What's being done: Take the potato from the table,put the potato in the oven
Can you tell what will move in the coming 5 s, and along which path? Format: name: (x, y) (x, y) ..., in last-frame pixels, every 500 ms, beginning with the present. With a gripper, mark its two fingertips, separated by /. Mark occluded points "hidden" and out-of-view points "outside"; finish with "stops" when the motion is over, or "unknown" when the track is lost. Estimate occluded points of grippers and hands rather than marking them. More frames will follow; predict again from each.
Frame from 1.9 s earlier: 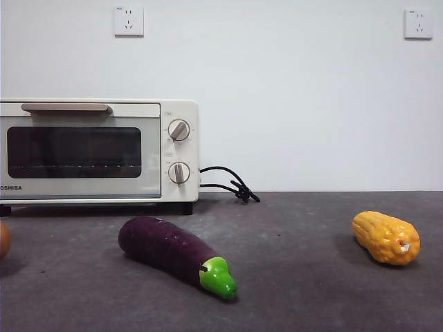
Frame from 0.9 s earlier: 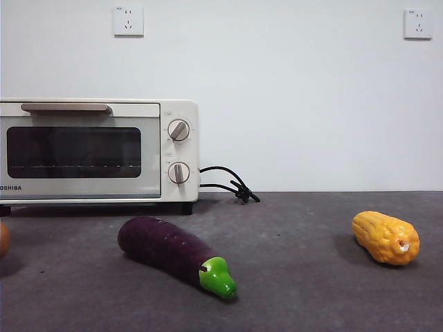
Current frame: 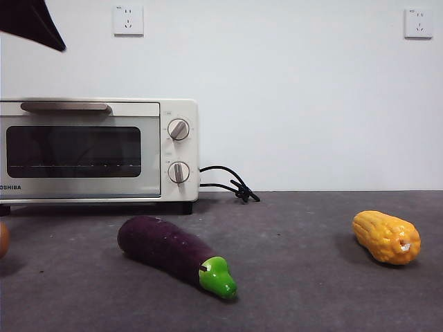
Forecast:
oven door with glass window: (78, 150) (78, 150) (78, 150) (77, 150) (76, 151) (74, 152) (72, 154) (67, 190) (66, 200) stops
left gripper: (63, 50)/(65, 48) (57, 90)/(59, 89) (57, 102)/(59, 101) (53, 103)/(55, 103) (48, 106)/(51, 105) (48, 110)/(51, 110) (51, 117)/(54, 116) (13, 207)/(16, 205) (9, 222)/(13, 220) (15, 201)/(18, 200) (19, 135)/(22, 134)

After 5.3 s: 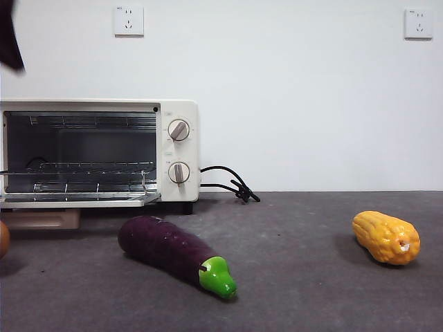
brown potato: (1, 239) (1, 239) (1, 239) (1, 239) (1, 239) (1, 240) (3, 181) (41, 76) (106, 99) (108, 127) (111, 142)
right gripper: outside outside outside (59, 50)/(66, 59) (0, 158)/(12, 179) (0, 224)/(5, 241) (0, 176)/(14, 188) (28, 75)/(66, 86) (87, 104)/(129, 108) (90, 133)/(131, 135) (93, 148)/(132, 149)

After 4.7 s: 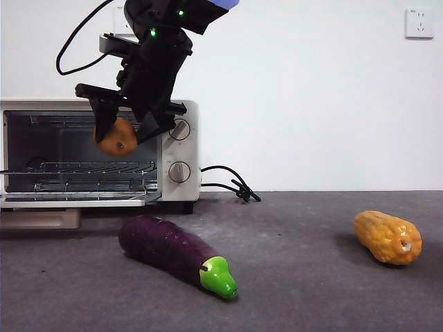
brown potato: (115, 137) (110, 144) (109, 150) (108, 153) stops
right gripper: (98, 143)/(137, 144) (91, 151)/(130, 151) (81, 156)/(131, 156) (94, 132)/(153, 133) (123, 74)/(162, 76) (141, 36)/(161, 38) outside outside outside outside outside

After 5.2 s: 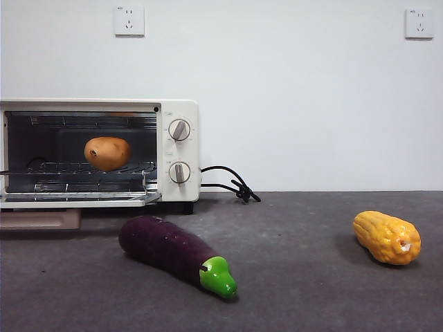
brown potato: (107, 154) (109, 152) (112, 146) (115, 144) (118, 144) (122, 148) stops
oven door with glass window: (66, 200) (68, 196) (68, 177) (70, 164) (73, 155) (79, 150) stops
left gripper: outside outside outside outside outside outside (1, 122)/(1, 120) (30, 16)/(32, 15) outside outside outside

